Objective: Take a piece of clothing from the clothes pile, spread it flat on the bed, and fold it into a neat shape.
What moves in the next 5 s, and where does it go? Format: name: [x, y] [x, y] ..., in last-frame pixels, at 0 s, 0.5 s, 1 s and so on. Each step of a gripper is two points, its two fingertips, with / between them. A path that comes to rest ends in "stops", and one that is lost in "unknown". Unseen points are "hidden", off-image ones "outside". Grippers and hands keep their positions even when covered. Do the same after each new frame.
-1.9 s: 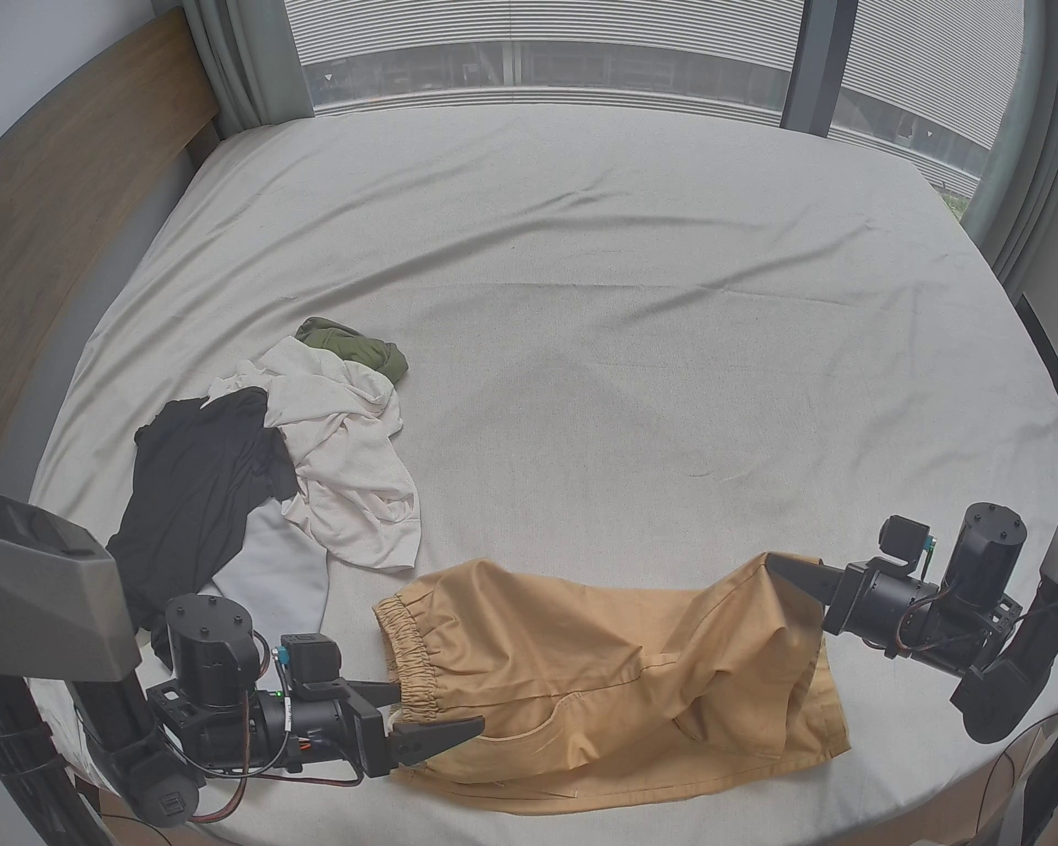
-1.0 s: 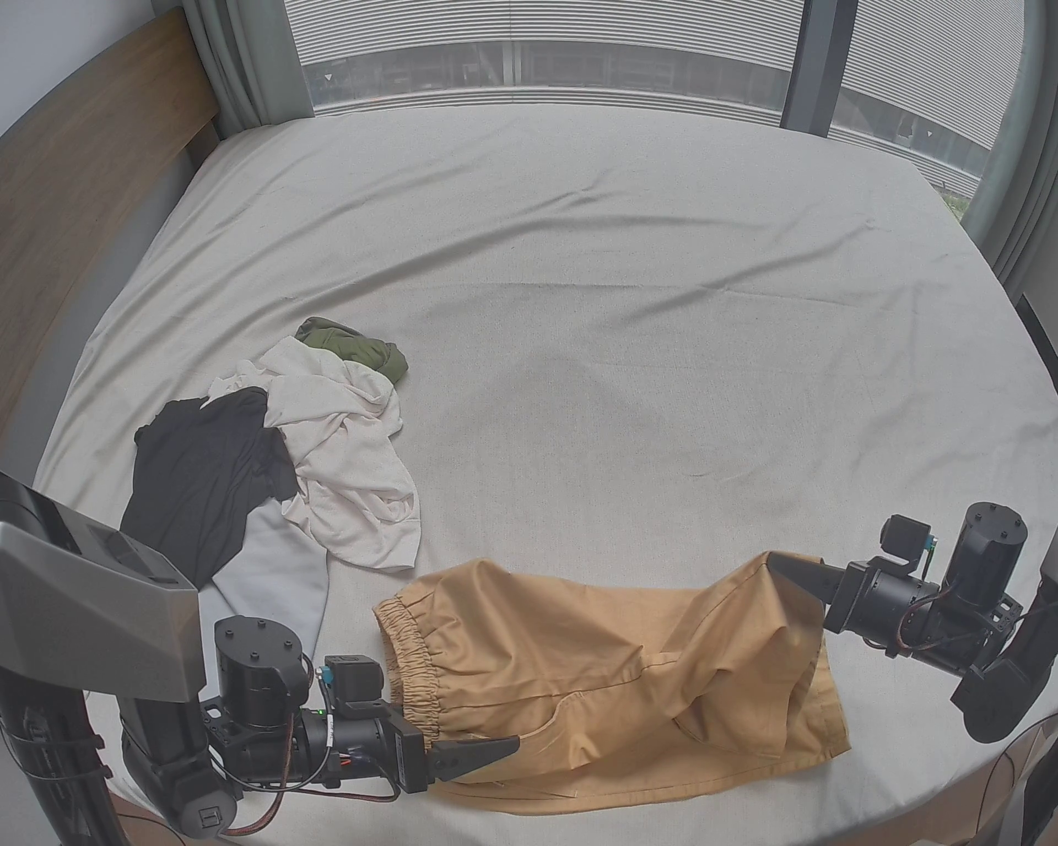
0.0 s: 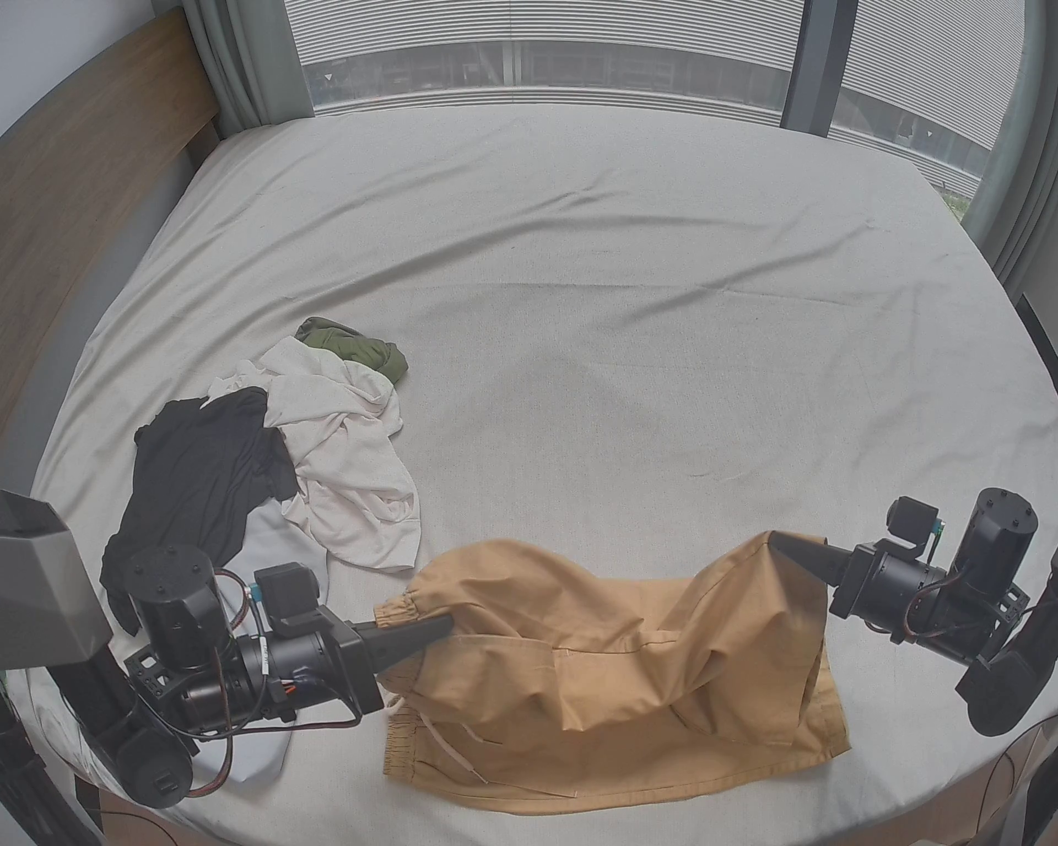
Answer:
tan drawstring shorts: [613, 676] [610, 655] [607, 634] [607, 621] [609, 611] [610, 596] [605, 578] [603, 574] stops
robot's left gripper: [443, 615]/[447, 616] [412, 551]/[415, 553] [390, 522]/[394, 523] [374, 487]/[377, 488] [375, 492]/[378, 493] [368, 476]/[371, 477] [342, 447]/[345, 447] [336, 442]/[338, 443] [340, 448]/[343, 448] [355, 427]/[358, 427] [369, 426]/[373, 426]
robot's right gripper: [774, 529]/[776, 529] [796, 480]/[797, 480] [831, 448]/[832, 448] [841, 426]/[841, 426] [854, 406]/[854, 407] [873, 385]/[873, 386] [883, 372]/[884, 373] [892, 364]/[892, 365] [889, 355]/[889, 356] [859, 350]/[860, 351] [839, 354]/[840, 355]

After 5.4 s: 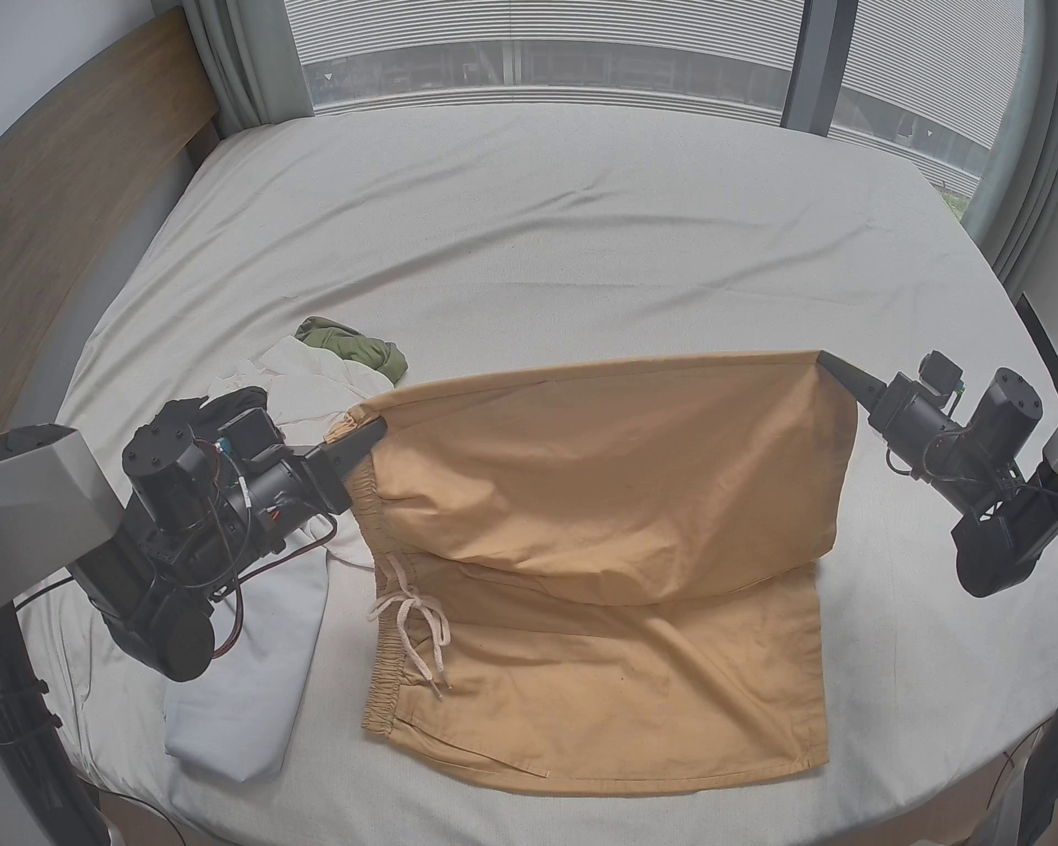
tan drawstring shorts: [603, 570] [597, 572] [590, 574] [585, 576] stops
robot's left gripper: [374, 421]/[377, 421] [378, 416]/[382, 416] [384, 401]/[387, 400] [358, 402]/[409, 386] [353, 451]/[404, 435] [330, 522]/[378, 512] [310, 601]/[355, 609] [323, 654]/[371, 663] [342, 700]/[392, 712] [357, 711]/[407, 724] [378, 712]/[388, 714]
robot's right gripper: [826, 352]/[826, 353] [815, 353]/[816, 354] [803, 361]/[804, 362] [793, 351]/[812, 370] [816, 398]/[837, 418] [836, 434]/[857, 450] [839, 455]/[862, 463] [836, 458]/[860, 466] stops

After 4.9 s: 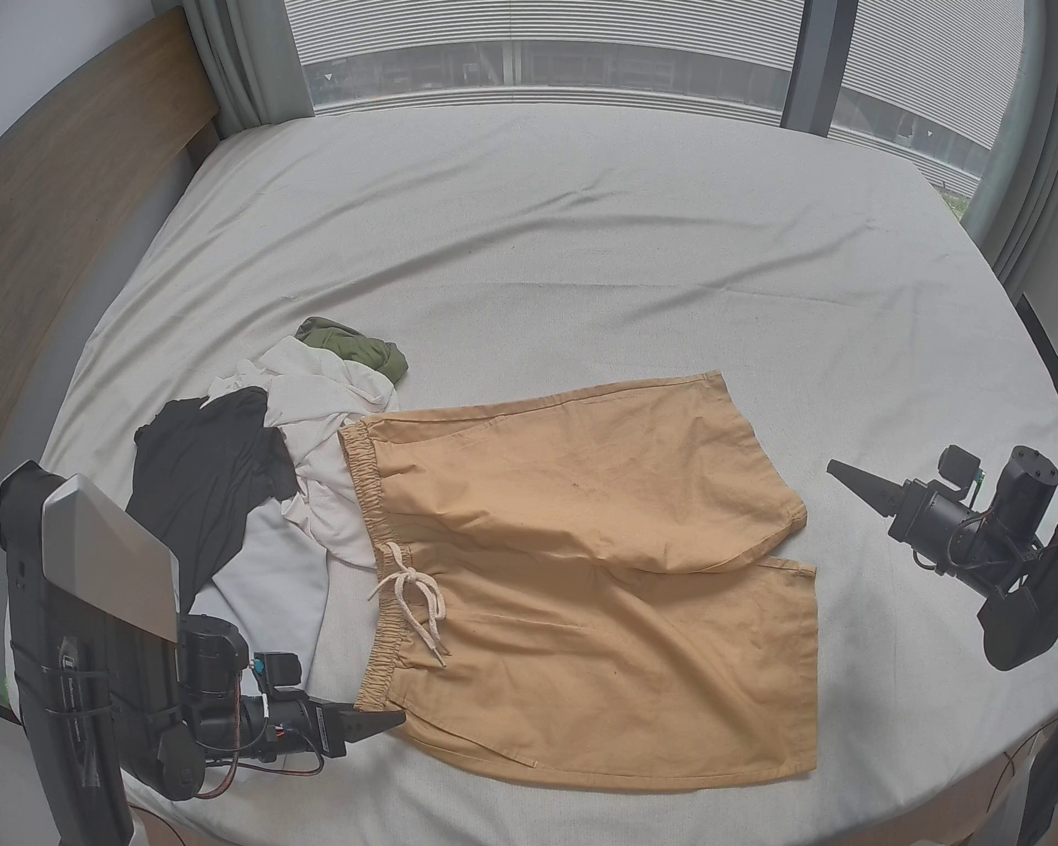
robot's left gripper: [368, 708]/[399, 716] [384, 716]/[388, 717] [375, 711]/[402, 718] [365, 697]/[409, 707] [385, 698]/[389, 699] [387, 700]/[391, 701] [387, 700]/[391, 700] [389, 702]/[393, 703] [389, 699]/[393, 700] stops
robot's right gripper: [833, 461]/[857, 471] [835, 477]/[857, 485] [835, 478]/[858, 487] [834, 478]/[857, 487] [825, 536]/[852, 525] [807, 663]/[845, 626] [806, 747]/[840, 713] [801, 758]/[834, 723] [794, 773]/[828, 743] [782, 779]/[816, 753] [780, 772]/[806, 754]

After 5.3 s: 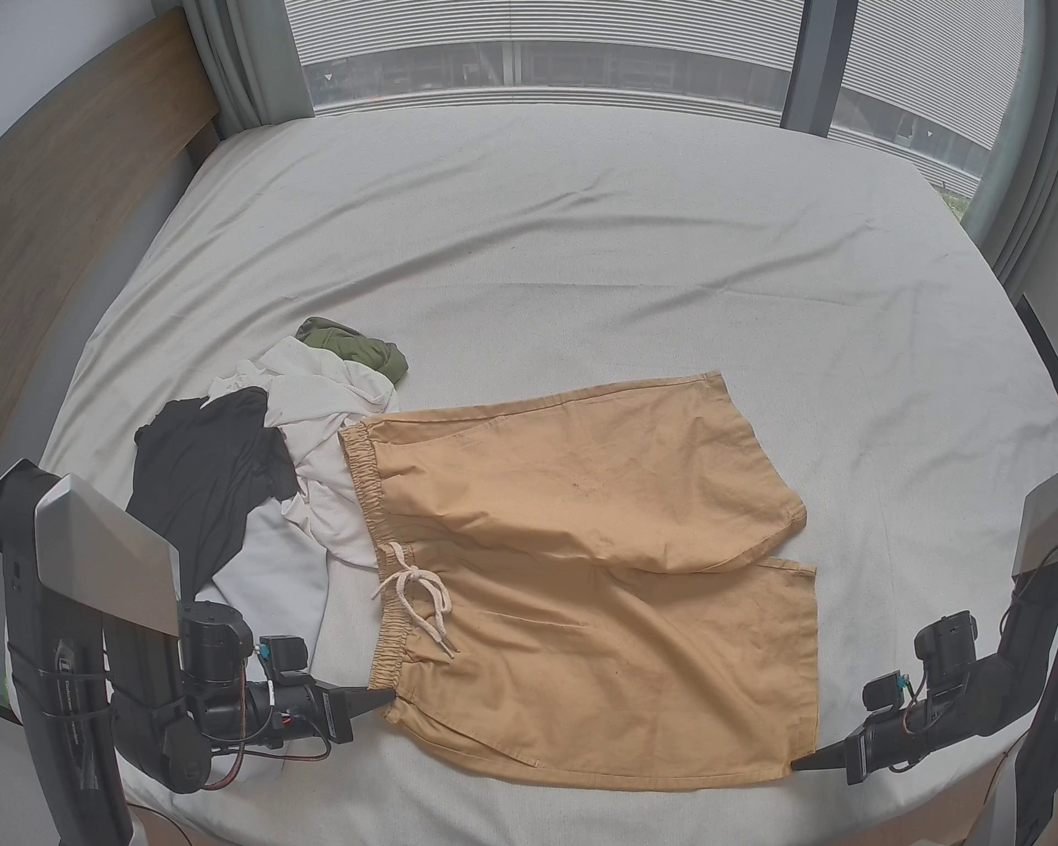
tan drawstring shorts: [585, 583] [584, 587] [584, 590] [584, 611] [585, 631] [583, 621] [580, 611] [582, 580] [586, 556] [589, 541] [587, 531]
robot's left gripper: [388, 693]/[392, 694] [384, 702]/[388, 703] [359, 714]/[363, 715] [356, 740]/[361, 741] [351, 788]/[355, 790] [348, 761]/[352, 763] [349, 696]/[353, 698] [351, 647]/[354, 647] [349, 626]/[352, 626] [340, 614]/[344, 614] [342, 603]/[345, 603]
robot's right gripper: [794, 763]/[796, 762] [797, 771]/[800, 769] [802, 768]/[804, 767] [802, 791]/[804, 790] [814, 805]/[816, 803] [822, 769]/[824, 766] [833, 649]/[835, 648] [841, 556]/[842, 555] [832, 498]/[833, 498] [826, 439]/[828, 440] [810, 405]/[812, 406]

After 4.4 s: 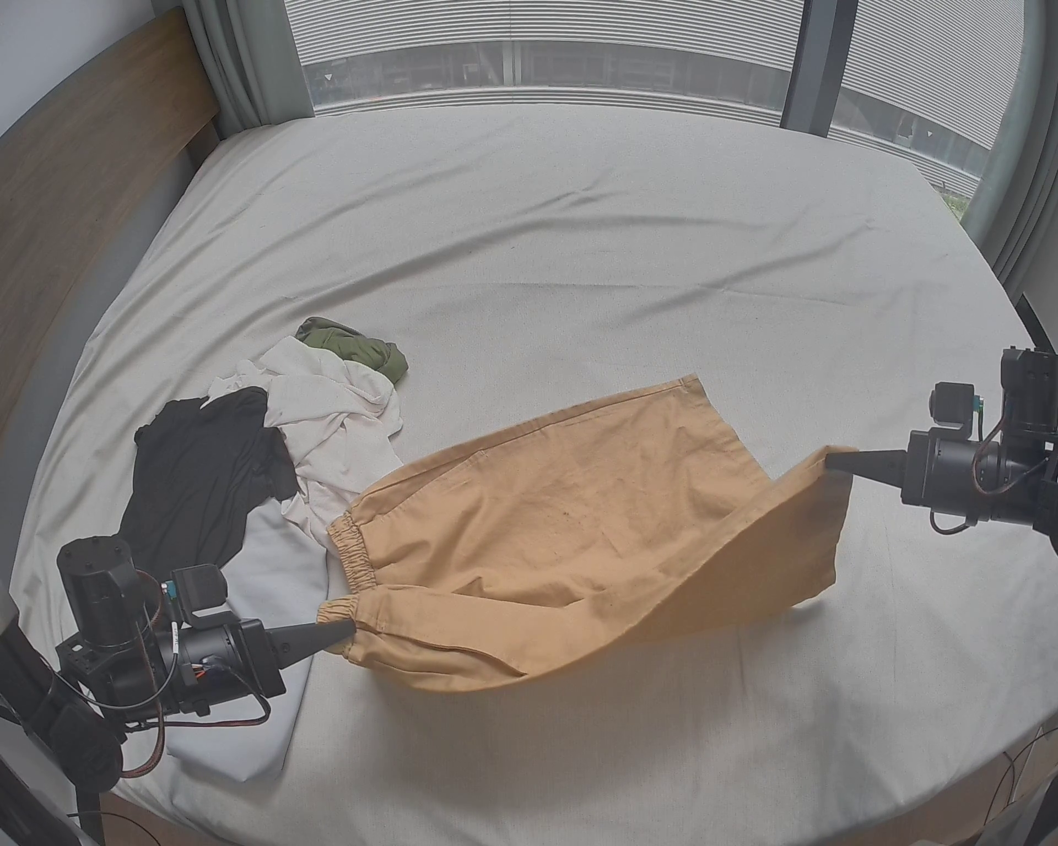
tan drawstring shorts: [589, 544] [589, 532] [581, 529] [576, 526] stops
robot's left gripper: [344, 620]/[348, 620] [342, 607]/[345, 607] [338, 600]/[341, 600] [332, 595]/[335, 594] [331, 571]/[335, 570] [337, 563]/[340, 561] [310, 554]/[352, 530] [307, 548]/[348, 518] [326, 564]/[367, 541] [340, 589]/[386, 580] [344, 605]/[395, 605]
robot's right gripper: [829, 450]/[830, 450] [813, 413]/[815, 414] [794, 388]/[796, 389] [772, 380]/[774, 380] [749, 373]/[751, 374] [736, 368]/[738, 369] [710, 358]/[749, 369] [725, 385]/[767, 398] [782, 430]/[817, 449] [788, 509]/[821, 519] [773, 557]/[808, 571]

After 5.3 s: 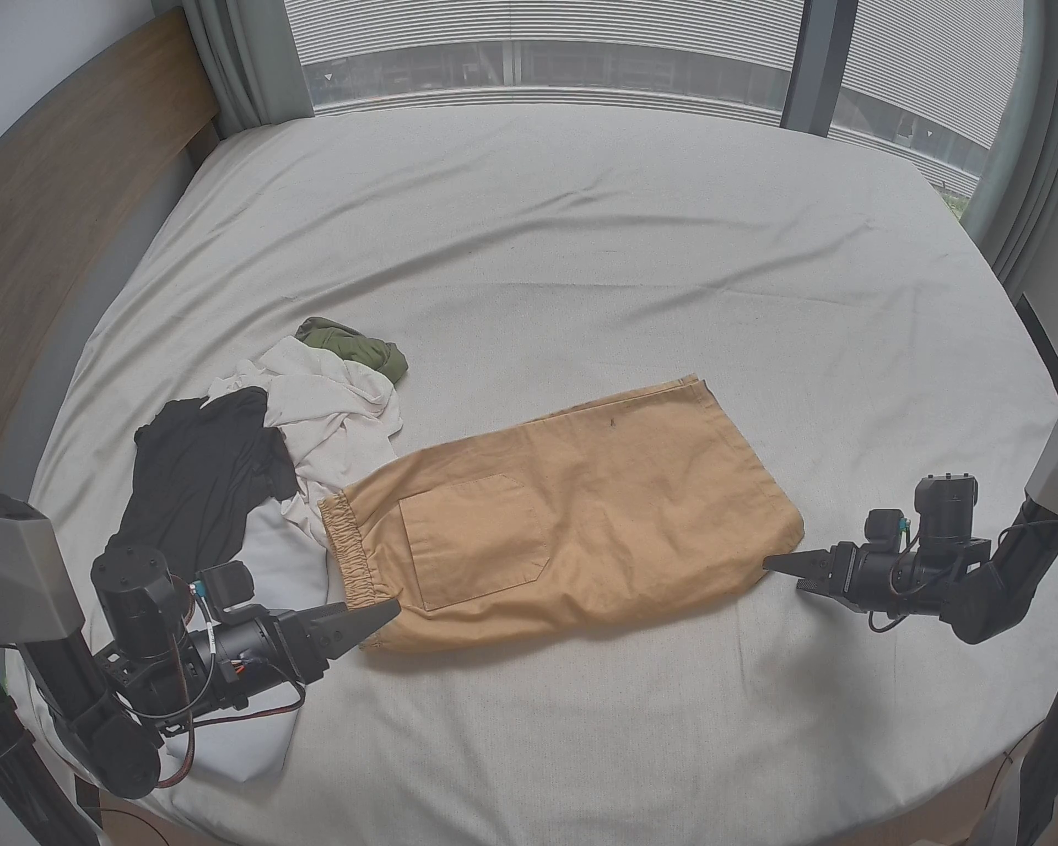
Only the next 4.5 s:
tan drawstring shorts: [570, 522] [570, 522] [570, 522] [570, 522] [572, 523] [580, 527] [594, 542] [611, 568] [629, 597] [646, 615]
robot's right gripper: [765, 558]/[799, 578] [746, 532]/[775, 556] [715, 536]/[741, 556] [686, 552]/[712, 571] [699, 565]/[701, 566] [725, 559]/[727, 560] [737, 589]/[739, 589] [755, 651]/[758, 650] [779, 673]/[782, 672] [794, 684]/[797, 684]

